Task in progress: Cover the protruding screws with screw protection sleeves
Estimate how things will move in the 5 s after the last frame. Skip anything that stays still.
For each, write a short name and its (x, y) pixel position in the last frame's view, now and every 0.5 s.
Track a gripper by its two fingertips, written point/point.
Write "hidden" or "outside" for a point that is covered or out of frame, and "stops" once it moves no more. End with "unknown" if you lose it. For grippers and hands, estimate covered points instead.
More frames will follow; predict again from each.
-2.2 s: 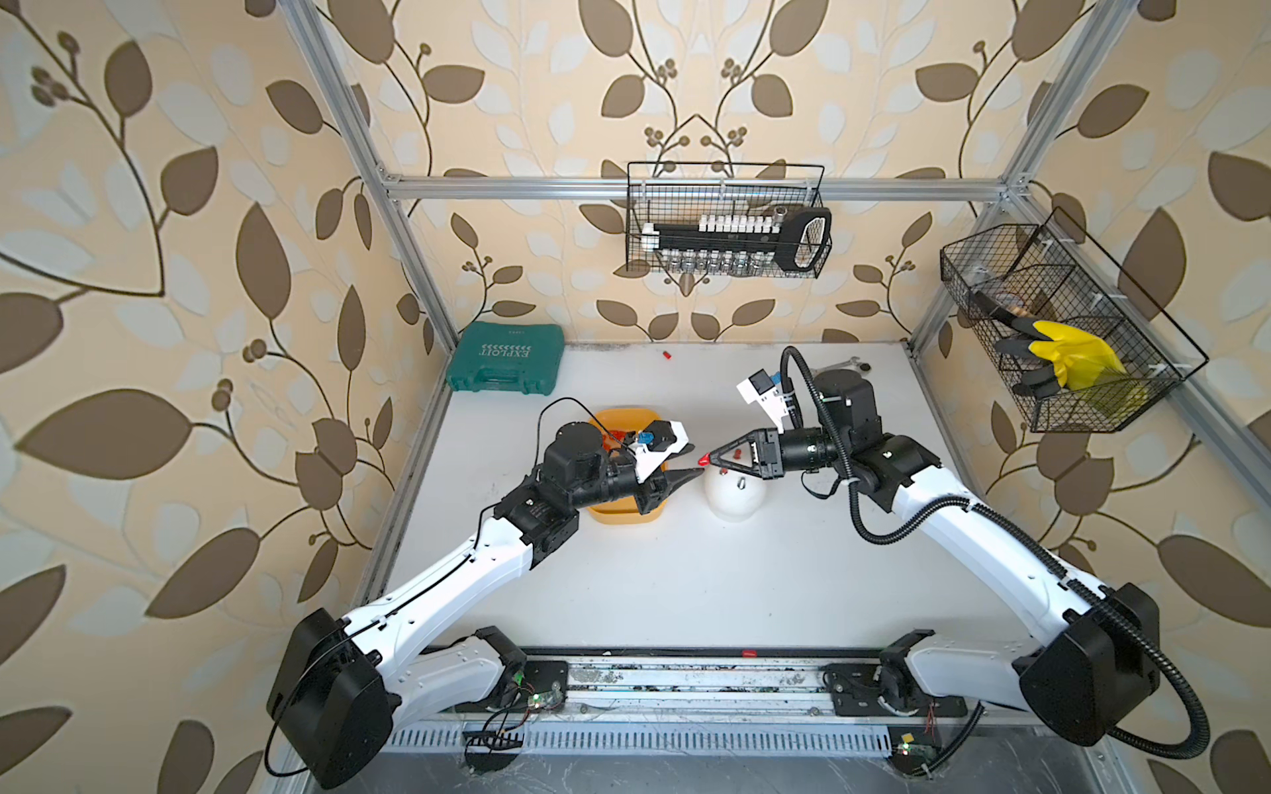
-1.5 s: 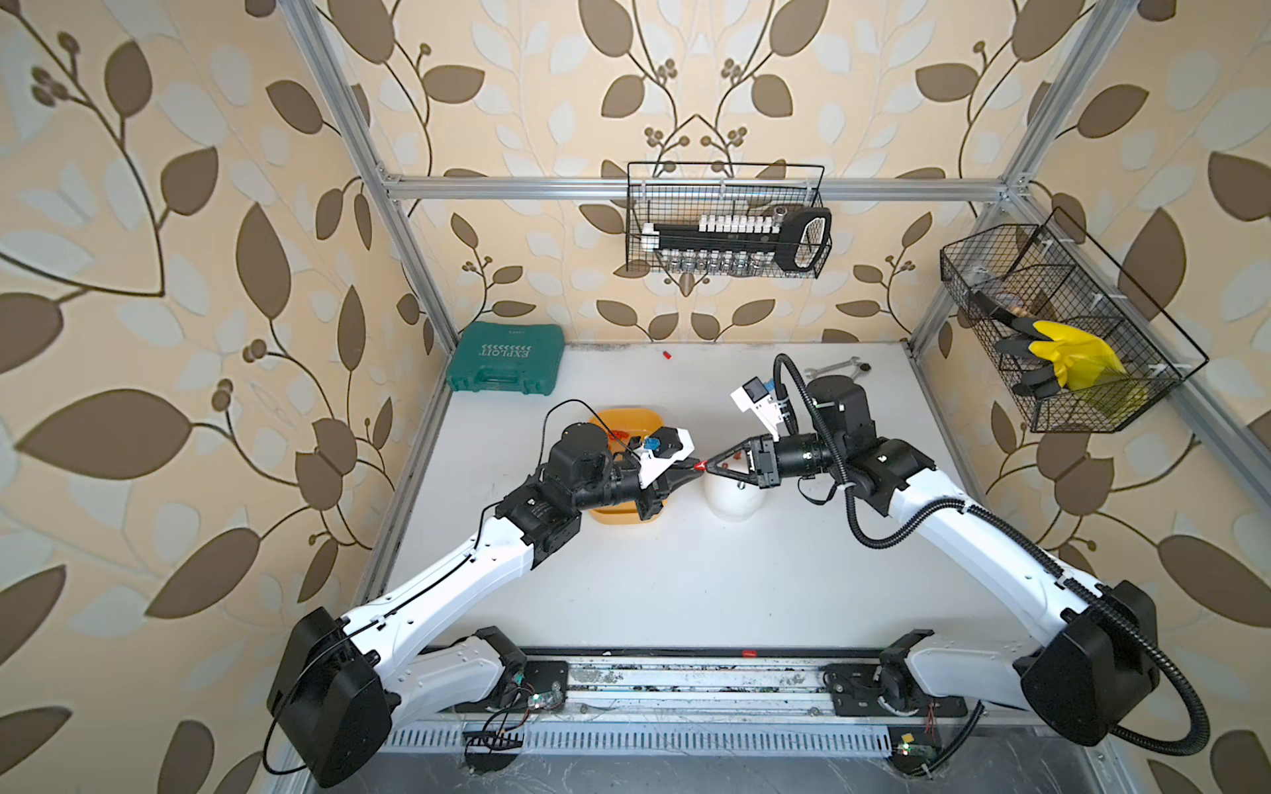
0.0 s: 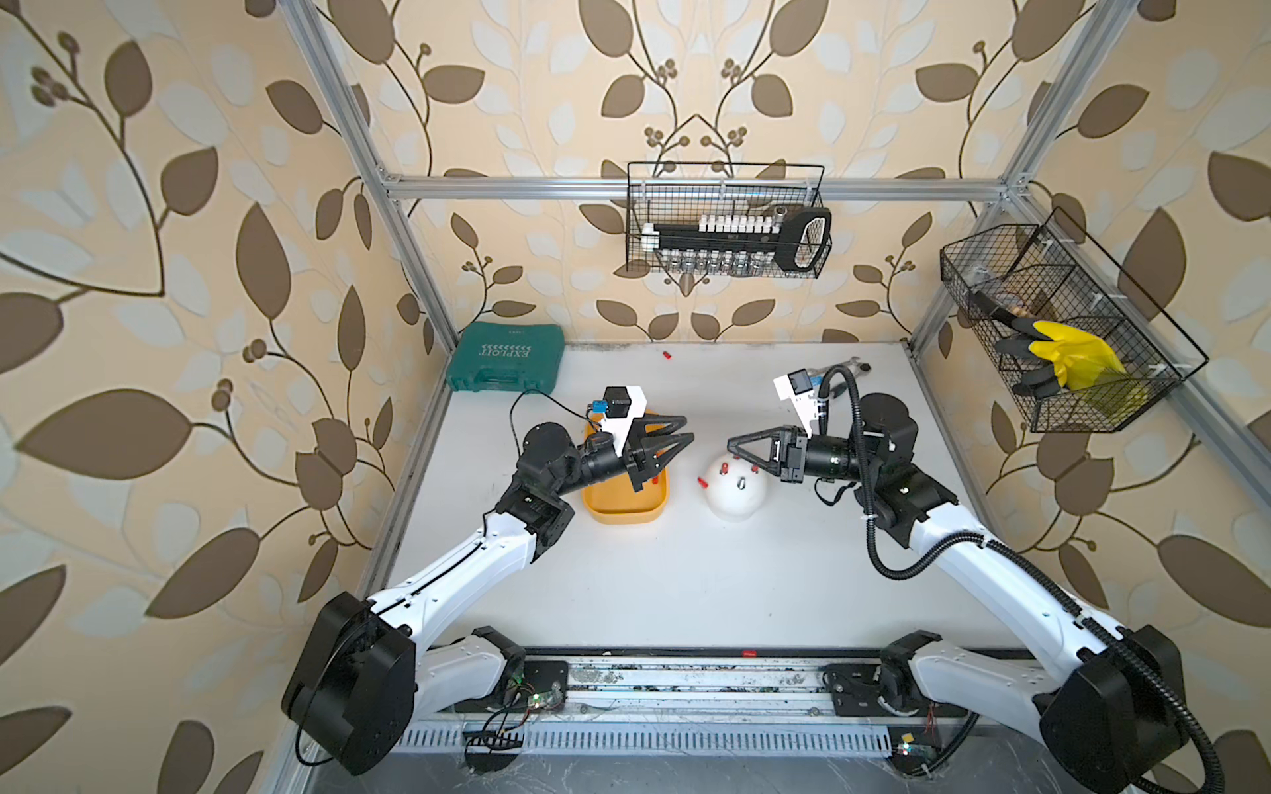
red screw sleeve: (701, 482) (719, 604) (733, 653) stops
robot's left gripper: (684, 420)/(692, 435) (666, 427)/(680, 441) (615, 496)/(639, 503) (619, 425)/(636, 424) (640, 443)/(652, 442) (648, 458)/(661, 457) stops
robot's right gripper: (729, 445)/(729, 445) (727, 458)/(727, 458) (739, 585)/(750, 582) (764, 451)/(775, 453) (762, 446)/(773, 449) (756, 446)/(767, 449) (752, 441)/(763, 444) stops

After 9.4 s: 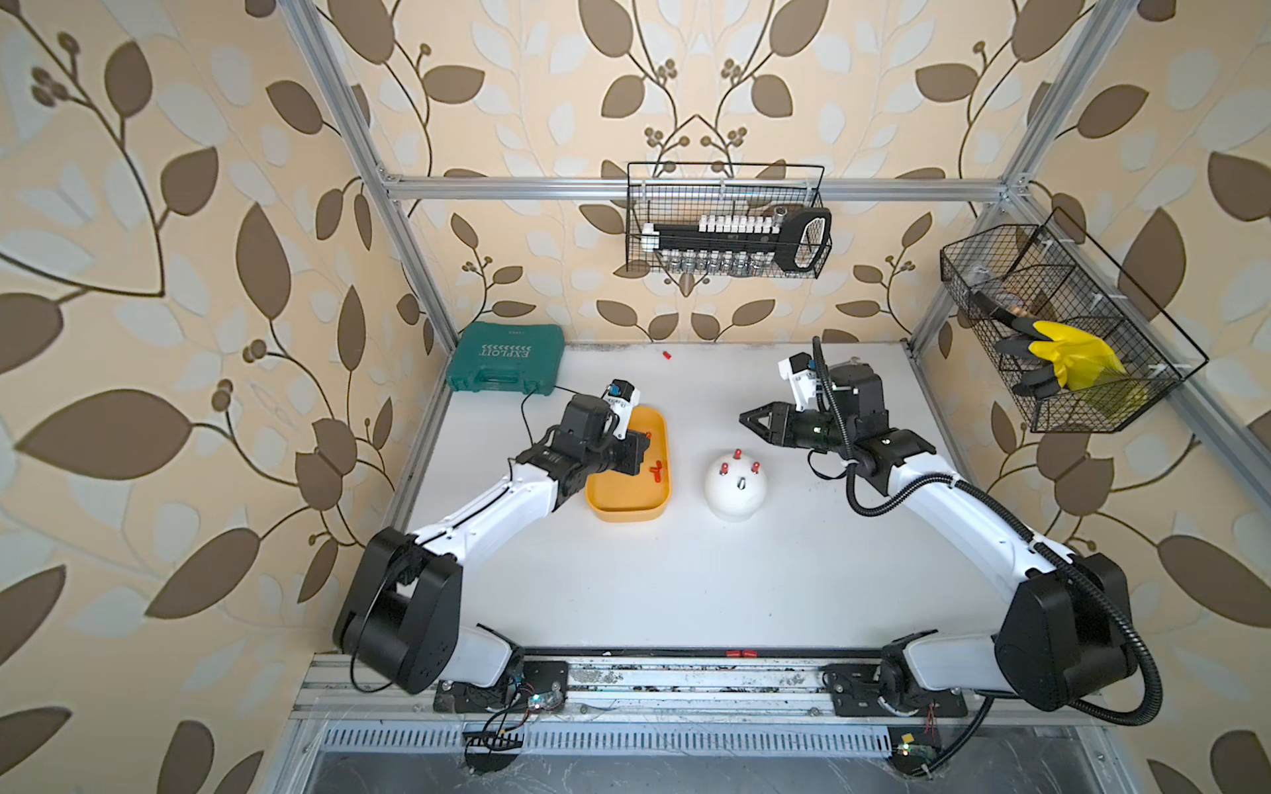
red screw sleeve: hidden (677, 449) (684, 458) (692, 469) (699, 467) (712, 456) (702, 470) stops
robot's left gripper: (647, 443)/(648, 443) (670, 450)/(670, 451) (688, 467)/(688, 468) (693, 474)/(694, 474) (691, 463)/(696, 482) (681, 470)/(696, 497) (691, 456)/(710, 480) (703, 456)/(717, 475) (710, 459)/(714, 466) stops
robot's right gripper: (740, 418)/(749, 419) (714, 437)/(717, 434) (703, 455)/(703, 448) (693, 468)/(693, 467) (695, 468)/(695, 468) (714, 446)/(714, 446) (701, 465)/(702, 465) stops

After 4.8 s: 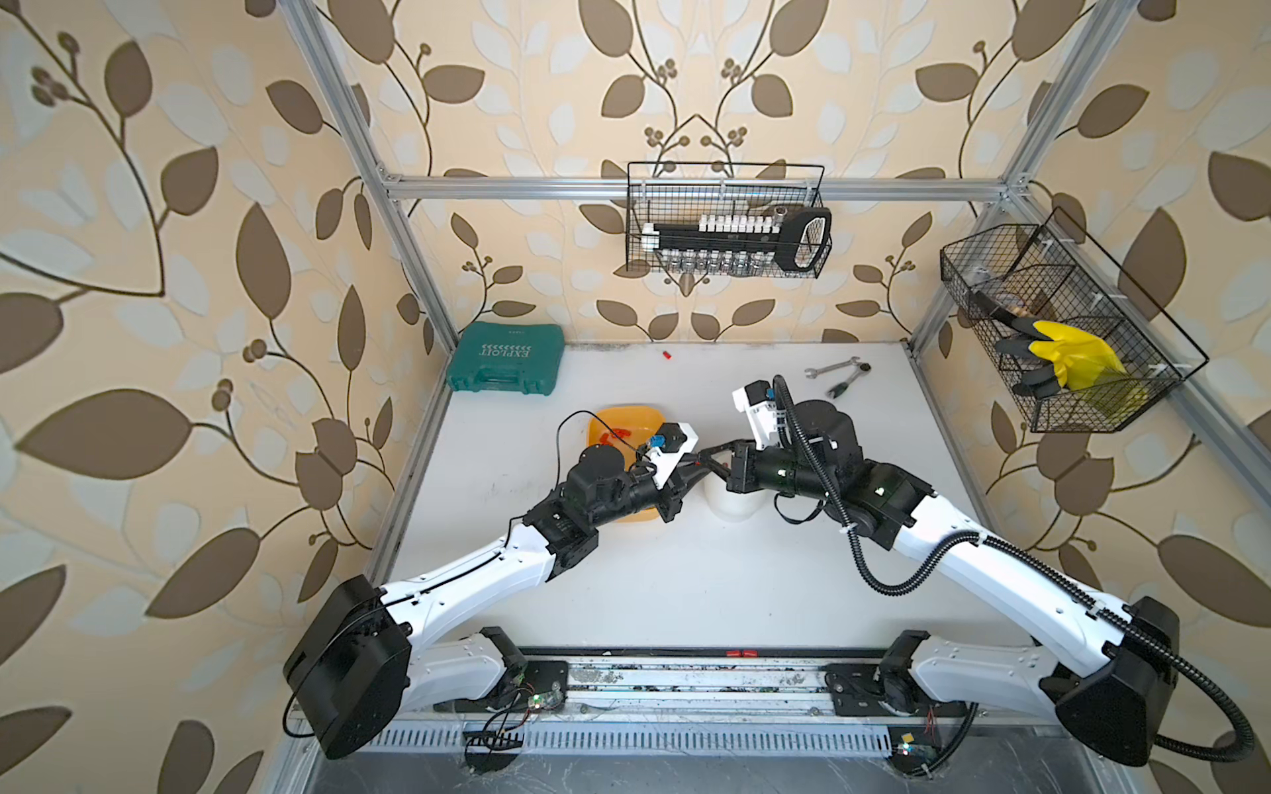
red screw sleeve: (703, 464) (703, 466) (728, 466) (753, 466) (749, 473) (746, 478) stops
robot's left gripper: (709, 460)/(712, 465) (699, 451)/(715, 472) (654, 470)/(674, 493) (652, 478)/(671, 500) (646, 486)/(671, 515) stops
robot's right gripper: (699, 458)/(700, 458) (705, 456)/(705, 456) (745, 440)/(745, 441) (755, 458)/(755, 458) (763, 463)/(764, 464) (751, 468)/(752, 468) stops

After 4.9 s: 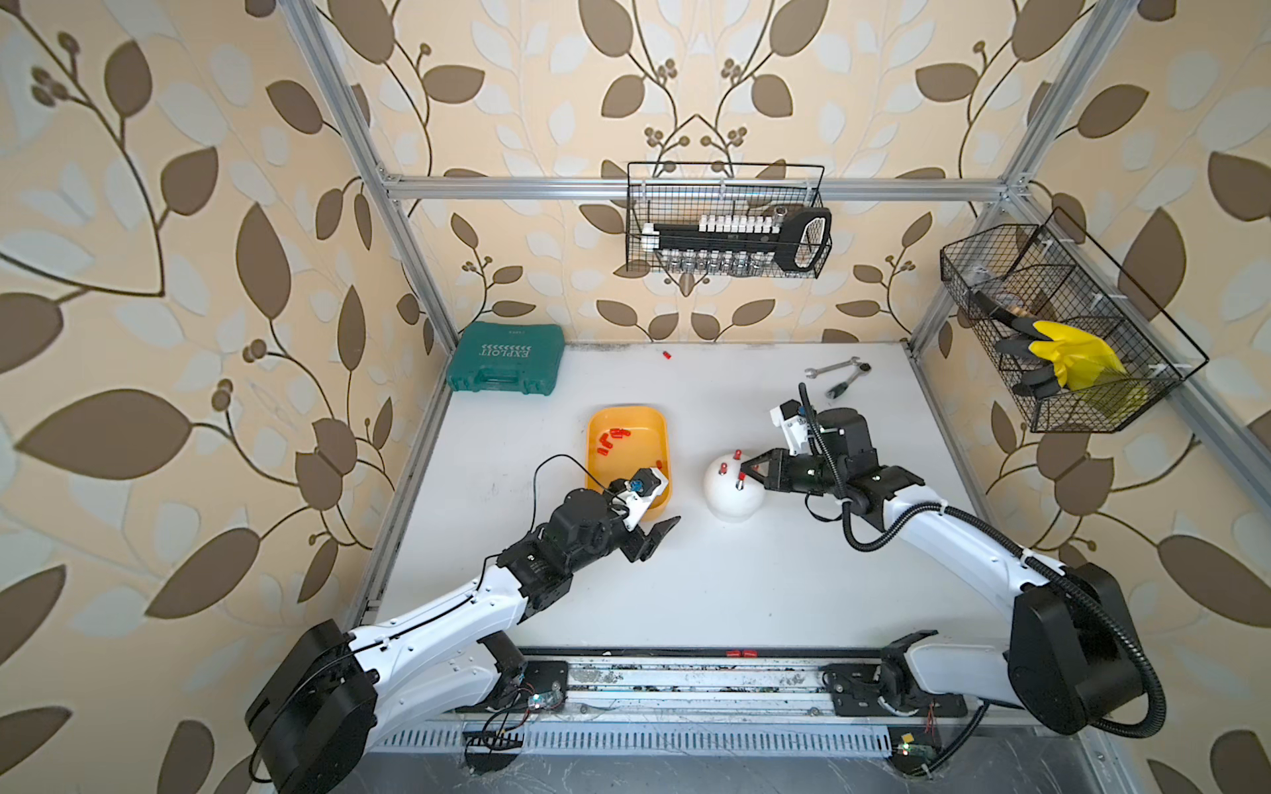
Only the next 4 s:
robot's left gripper: (652, 488)/(677, 518) (652, 489)/(677, 519) (652, 489)/(677, 519) (653, 485)/(679, 516) (650, 482)/(677, 512) (650, 482)/(677, 512) (552, 429)/(606, 434) (495, 491)/(546, 488) (500, 479)/(549, 473)
robot's right gripper: (742, 468)/(743, 468) (744, 472)/(744, 473) (742, 475)/(742, 475) (740, 458)/(757, 462) (738, 487)/(756, 501) (740, 490)/(756, 504) (792, 421)/(829, 429) (839, 451)/(889, 463) (835, 461)/(885, 468)

